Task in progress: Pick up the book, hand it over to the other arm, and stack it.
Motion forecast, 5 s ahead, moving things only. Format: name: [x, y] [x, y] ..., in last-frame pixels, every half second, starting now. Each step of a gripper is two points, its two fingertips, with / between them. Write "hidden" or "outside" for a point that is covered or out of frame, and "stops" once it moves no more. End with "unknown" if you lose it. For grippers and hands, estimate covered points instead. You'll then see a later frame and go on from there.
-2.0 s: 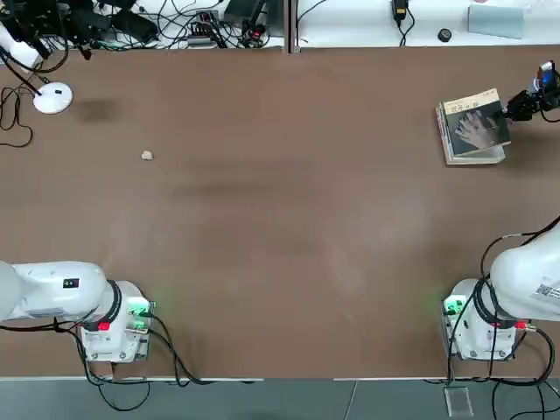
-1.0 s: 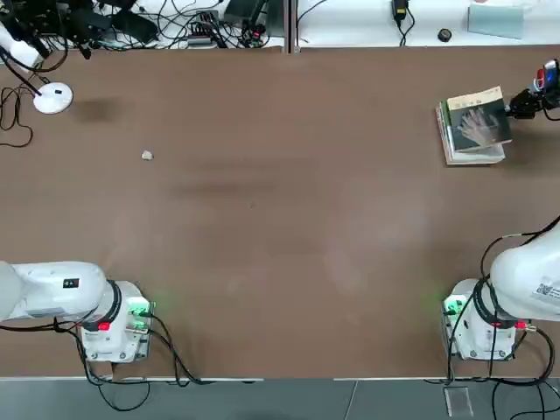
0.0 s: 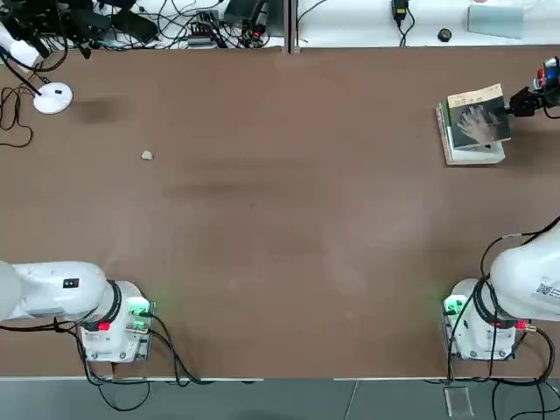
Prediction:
left gripper: [46, 57]/[87, 58] [46, 57]/[87, 58] [46, 57]/[87, 58] [46, 57]/[87, 58] [46, 57]/[87, 58] [46, 57]/[87, 58] [46, 57]/[87, 58] [45, 55]/[87, 57] [43, 51]/[86, 53] [39, 46]/[84, 50] [38, 44]/[83, 49]
right gripper: [495, 109]/[497, 113] [495, 110]/[497, 113] [495, 110]/[496, 113] [494, 110]/[496, 114] [494, 109]/[496, 118] [495, 108]/[499, 120] [499, 108]/[505, 121] [501, 108]/[508, 122] [505, 103]/[511, 119] [511, 93]/[517, 111] [509, 84]/[521, 99]

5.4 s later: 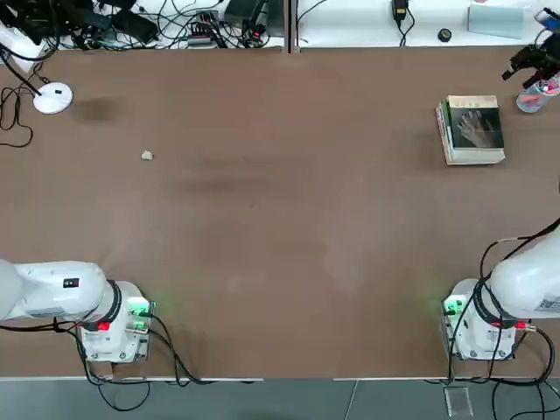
right gripper: [503, 78]/[523, 87] [497, 66]/[525, 71] [478, 51]/[510, 53] [490, 40]/[525, 42] [502, 30]/[540, 31] [512, 20]/[552, 21] [518, 12]/[558, 14] [523, 10]/[558, 11] [517, 16]/[557, 15] [511, 22]/[555, 19] [504, 26]/[548, 23]

